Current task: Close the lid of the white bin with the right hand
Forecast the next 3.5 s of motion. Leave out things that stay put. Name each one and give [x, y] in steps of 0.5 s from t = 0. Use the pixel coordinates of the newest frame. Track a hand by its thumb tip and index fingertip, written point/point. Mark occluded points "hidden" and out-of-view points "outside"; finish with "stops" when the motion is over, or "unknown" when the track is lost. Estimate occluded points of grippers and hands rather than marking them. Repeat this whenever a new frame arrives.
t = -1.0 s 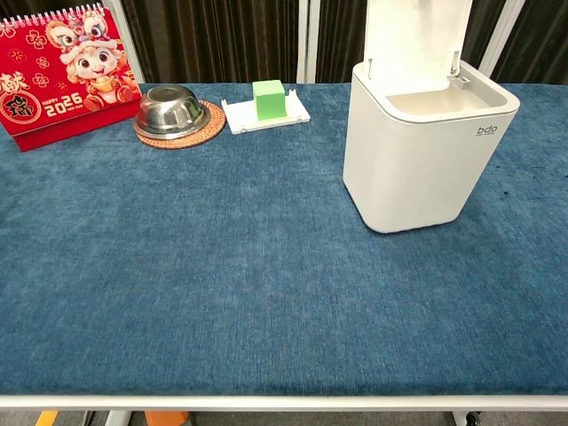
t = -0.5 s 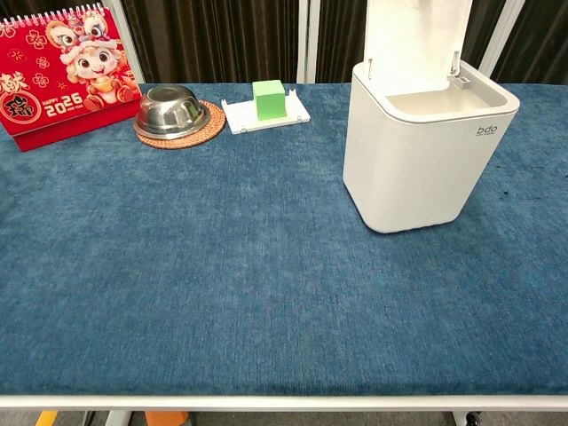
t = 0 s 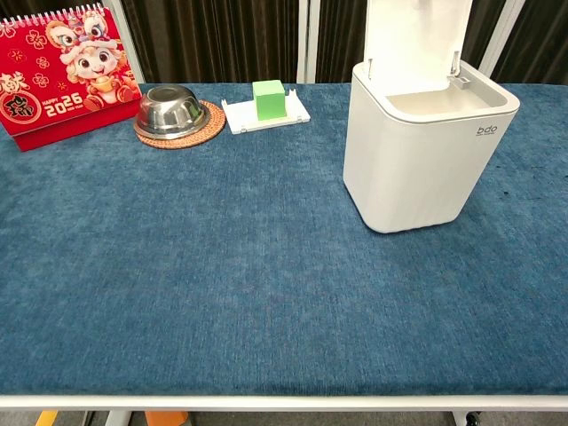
white bin lid: [415, 41] [415, 41] [415, 41] [415, 41] [428, 38] [438, 81] [430, 88] [433, 86]
right robot hand: outside outside outside outside outside [526, 20]/[423, 30] [520, 49]/[422, 51] outside

